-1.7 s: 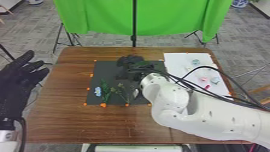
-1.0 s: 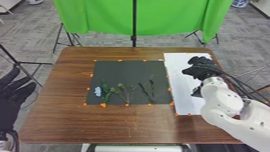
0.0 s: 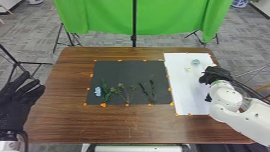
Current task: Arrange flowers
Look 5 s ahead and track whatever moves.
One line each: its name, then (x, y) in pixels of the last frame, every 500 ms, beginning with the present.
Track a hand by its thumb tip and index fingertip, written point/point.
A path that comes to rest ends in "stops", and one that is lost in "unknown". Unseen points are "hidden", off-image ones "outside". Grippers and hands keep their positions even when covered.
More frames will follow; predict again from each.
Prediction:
pink flower head: hidden hidden (204, 83) hidden hidden hidden hidden hidden hidden (108, 78) (108, 77)
left hand: (30, 104)/(45, 87) (32, 105)/(46, 88) (33, 106)/(48, 90) (34, 110)/(50, 93) (37, 114)/(52, 98) (42, 105)/(58, 90) (46, 95)/(62, 80) (47, 88)/(63, 74) (46, 84)/(63, 69) (46, 79)/(62, 63) (47, 79)/(64, 63)
right hand: (200, 81)/(203, 76) (200, 82)/(203, 77) (201, 82)/(203, 79) (194, 75)/(197, 71) (159, 65)/(159, 60) (125, 68)/(123, 62) (108, 74)/(106, 69) (106, 76)/(104, 72) stops

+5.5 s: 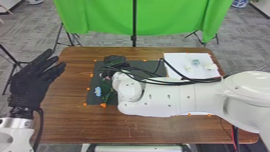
pink flower head: (108, 77) (108, 78) (107, 85) stops
left hand: (48, 80)/(65, 64) (49, 83)/(65, 69) (50, 87)/(67, 73) (48, 85)/(65, 69) (37, 102)/(52, 86) (35, 112)/(50, 95) (40, 111)/(55, 95) (43, 110)/(58, 94) (44, 109)/(59, 93) stops
right hand: (104, 76)/(104, 71) (105, 76)/(103, 71) (102, 74)/(100, 65) (98, 71)/(98, 63) (115, 61)/(118, 51) (156, 62)/(161, 54) (198, 74)/(205, 68) (209, 77)/(217, 71) (211, 82)/(217, 76) (214, 84)/(217, 79) (211, 81)/(213, 77)

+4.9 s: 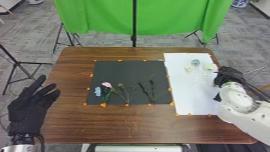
pale blue flower head: (217, 83) hidden hidden hidden hidden hidden hidden hidden hidden hidden (119, 87)
left hand: (45, 108)/(60, 92) (44, 109)/(59, 93) (43, 109)/(58, 93) (44, 108)/(59, 92) (45, 104)/(61, 88) (47, 101)/(62, 85) (47, 100)/(63, 84) (49, 100)/(64, 84) (48, 102)/(63, 85) (44, 105)/(59, 89) (42, 107)/(57, 90)
right hand: (215, 84)/(216, 79) (196, 72)/(198, 67) (159, 69)/(160, 64) (127, 73)/(126, 68) (120, 80)/(118, 74) (115, 83)/(112, 78) (113, 84)/(111, 79) (113, 84)/(110, 79) (115, 81)/(112, 74) (122, 71)/(122, 63) (143, 62)/(145, 54)

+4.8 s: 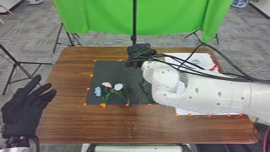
small cream flower head: (189, 68) hidden hidden hidden hidden hidden (132, 80) hidden hidden hidden hidden
left hand: (41, 108)/(56, 91) (42, 106)/(58, 89) (44, 104)/(59, 88) (45, 104)/(60, 87) (45, 104)/(60, 87) (45, 104)/(60, 87) (45, 104)/(60, 87) (46, 104)/(61, 88) stops
right hand: (126, 65)/(128, 56) (163, 64)/(165, 57) (182, 70)/(184, 64) (185, 73)/(185, 68) (181, 74)/(181, 69) (158, 77)/(157, 72) (136, 81)/(134, 75) (130, 83)/(128, 77) (129, 85)/(127, 79) (128, 86)/(125, 79) (127, 86)/(124, 78)

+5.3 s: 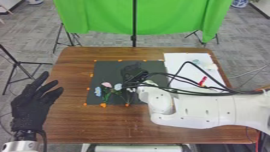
large white flower head: (210, 67) (210, 67) hidden (210, 67) (210, 67) (210, 68) hidden hidden (169, 47) (140, 63) (142, 69)
right hand: (125, 84)/(122, 75) (129, 69)/(130, 58) (183, 51)/(187, 43) (207, 55)/(210, 49) (209, 67)/(211, 62) (208, 73)/(208, 68) (205, 70)/(206, 64) (201, 64)/(203, 59) (169, 52)/(170, 44) (141, 67)/(139, 60) (142, 73)/(140, 66)

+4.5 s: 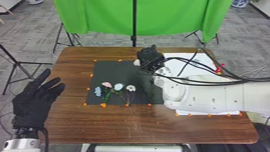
large white flower head: (140, 63) (142, 69) (143, 76) stops
left hand: (49, 102)/(65, 85) (50, 102)/(65, 85) (51, 102)/(66, 85) (51, 102)/(66, 85) (52, 102)/(68, 86) (53, 103)/(69, 86) (53, 102)/(69, 86) (53, 102)/(69, 86) (54, 101)/(70, 84) (55, 101)/(71, 84) (56, 100)/(72, 84)
right hand: (141, 67)/(139, 60) (142, 73)/(140, 66) (142, 80)/(140, 73) (143, 81)/(140, 74) (143, 81)/(141, 72) (153, 66)/(155, 56) (167, 58)/(171, 48) (184, 64)/(186, 57) (190, 71)/(191, 64) (194, 71)/(195, 65) (194, 65)/(197, 59)

